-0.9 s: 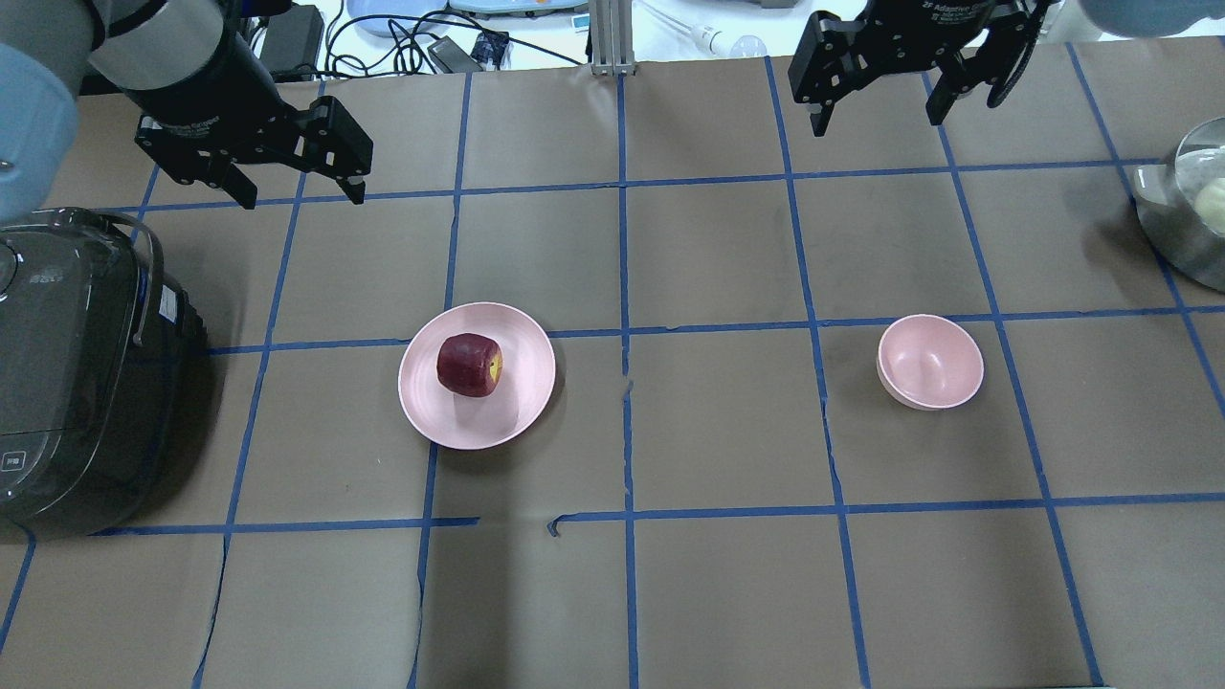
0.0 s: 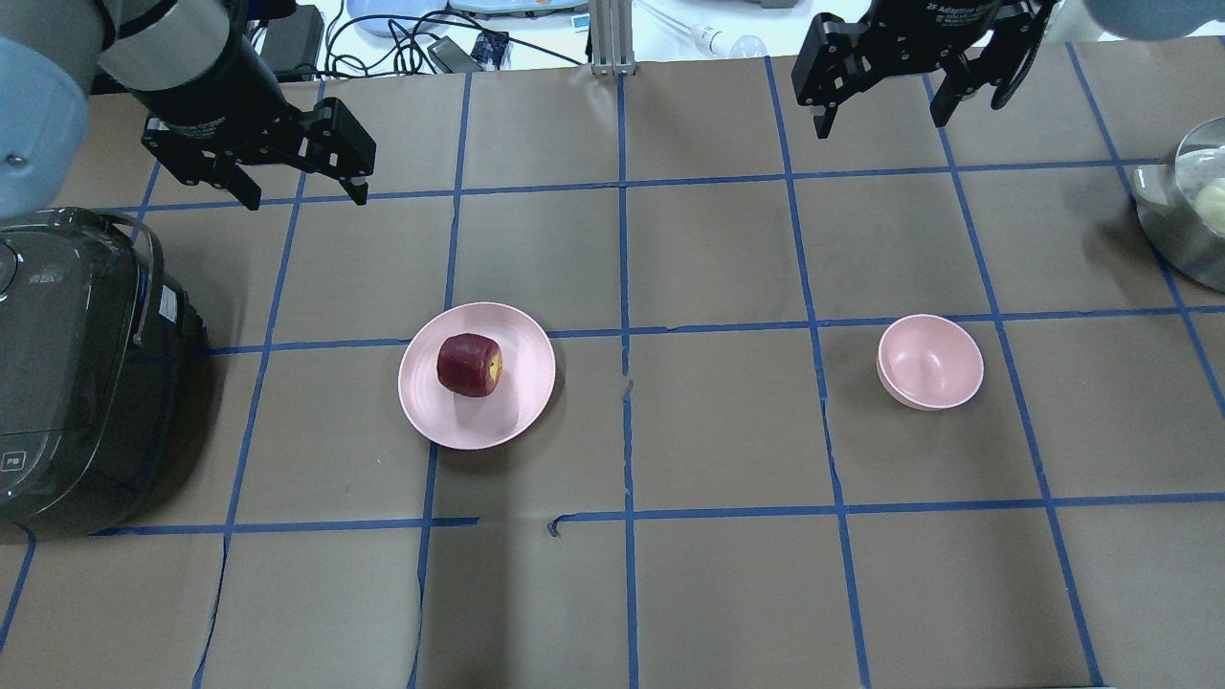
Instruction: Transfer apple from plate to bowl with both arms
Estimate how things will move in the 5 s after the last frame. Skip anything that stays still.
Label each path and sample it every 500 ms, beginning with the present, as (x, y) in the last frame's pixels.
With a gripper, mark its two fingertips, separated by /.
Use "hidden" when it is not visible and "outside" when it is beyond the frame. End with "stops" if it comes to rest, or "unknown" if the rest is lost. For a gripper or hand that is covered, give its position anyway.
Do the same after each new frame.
dark red apple: (469, 364) (469, 364) (469, 364) (469, 364) (469, 364) (469, 364) (469, 364) (469, 364) (467, 362) (464, 350) (487, 314)
small pink bowl: (930, 362) (930, 362) (930, 362) (930, 362) (930, 362) (930, 362) (930, 362) (928, 360) (879, 344) (760, 336) (730, 372)
robot's left gripper: (262, 203)/(360, 197) (264, 200)/(361, 193) (262, 196)/(360, 190) (261, 193)/(359, 186) (279, 213)/(373, 206) (364, 283)/(442, 279) (422, 327)/(492, 323) (436, 343)/(503, 341) (443, 363)/(505, 361) (448, 352)/(499, 350) (462, 314)/(515, 306)
robot's right gripper: (824, 128)/(931, 119) (831, 130)/(938, 121) (834, 135)/(940, 126) (833, 141)/(939, 132) (847, 140)/(951, 131) (908, 194)/(994, 191) (936, 307)/(1002, 304) (944, 360)/(979, 358) (930, 337)/(932, 337) (797, 338)/(800, 338) (766, 375)/(774, 375)

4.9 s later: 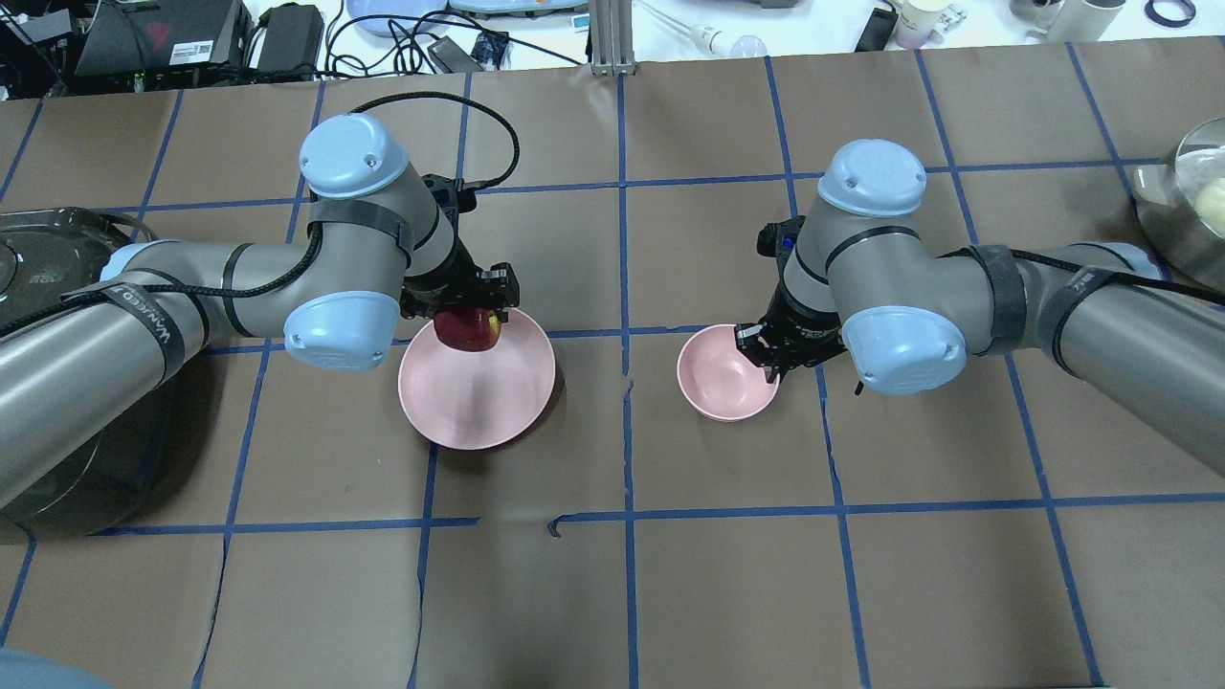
dark red apple: (467, 320) (537, 300) (627, 323) (720, 353) (747, 371) stops
robot's left gripper: (451, 321)/(504, 315) (512, 300)/(565, 286) (599, 317)/(653, 300) (694, 351)/(749, 333) (716, 373)/(773, 358) (703, 365)/(771, 347) (623, 332)/(698, 317) (452, 291)/(530, 278) (293, 230)/(387, 218) (262, 204)/(360, 191) (255, 200)/(354, 187)
robot's right gripper: (769, 372)/(773, 373) (752, 326)/(796, 327) (774, 237)/(862, 236) (810, 170)/(916, 167) (812, 141)/(921, 139) stops

